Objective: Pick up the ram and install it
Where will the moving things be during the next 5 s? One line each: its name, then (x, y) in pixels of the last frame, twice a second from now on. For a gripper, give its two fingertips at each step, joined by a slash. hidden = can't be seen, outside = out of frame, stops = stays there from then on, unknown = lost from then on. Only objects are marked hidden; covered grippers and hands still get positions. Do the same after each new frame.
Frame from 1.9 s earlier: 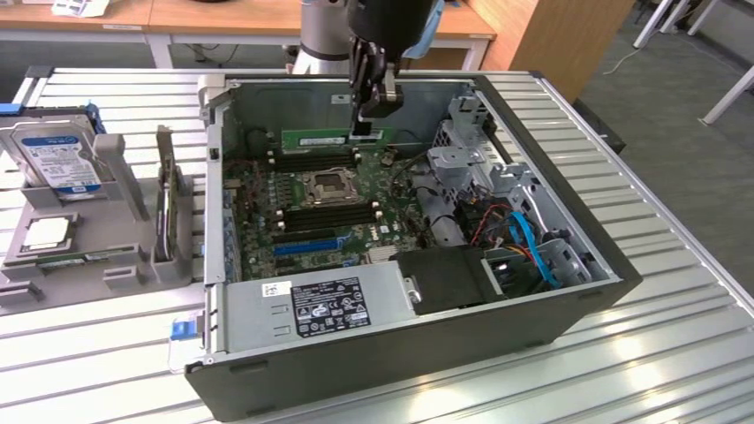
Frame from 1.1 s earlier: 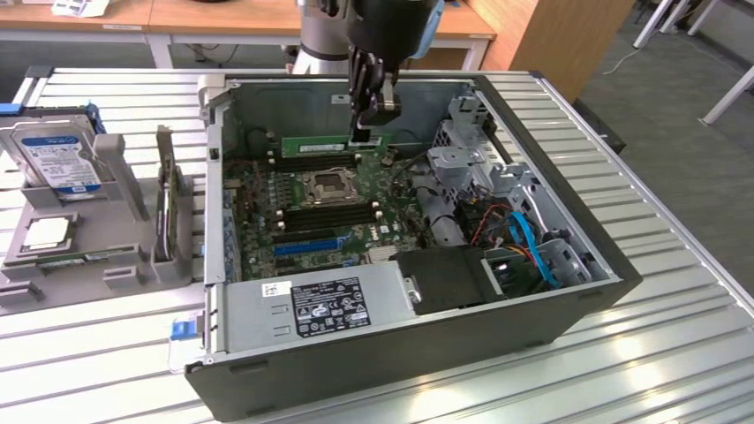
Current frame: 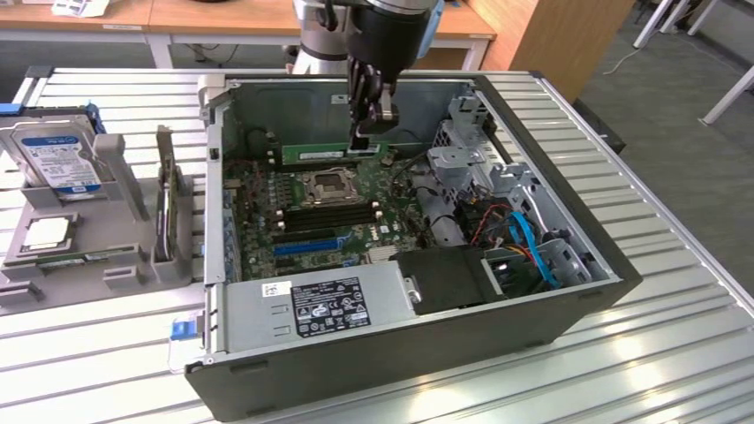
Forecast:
green RAM stick: (335, 153) (335, 156) (335, 159) (335, 163) (335, 167) (335, 172) (335, 173) (335, 175) stops
black robot gripper: (359, 150)/(359, 146) (359, 153)/(359, 150) (358, 157)/(358, 153) (357, 161)/(357, 157) (357, 165)/(357, 161) (356, 170)/(356, 166) (356, 171)/(356, 168) stops

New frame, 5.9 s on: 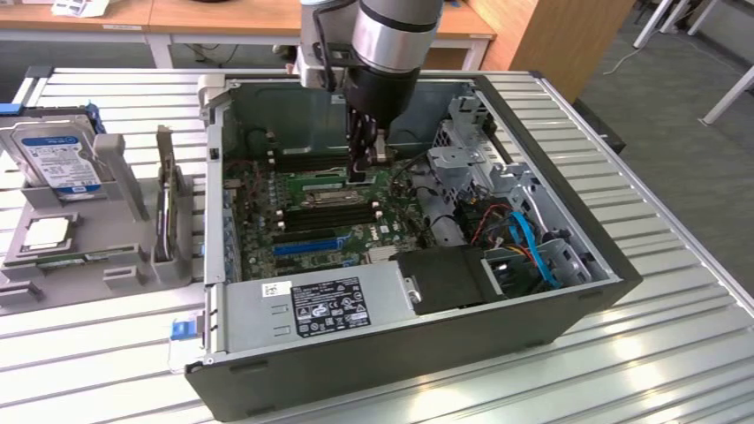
green RAM stick: (338, 185) (337, 187) (337, 191) (337, 194) (336, 197) (336, 198) stops
black robot gripper: (357, 181)/(357, 178) (357, 185)/(357, 181) (356, 188)/(356, 185) (355, 191)/(355, 188) (355, 194)/(355, 191) (354, 196)/(354, 192) stops

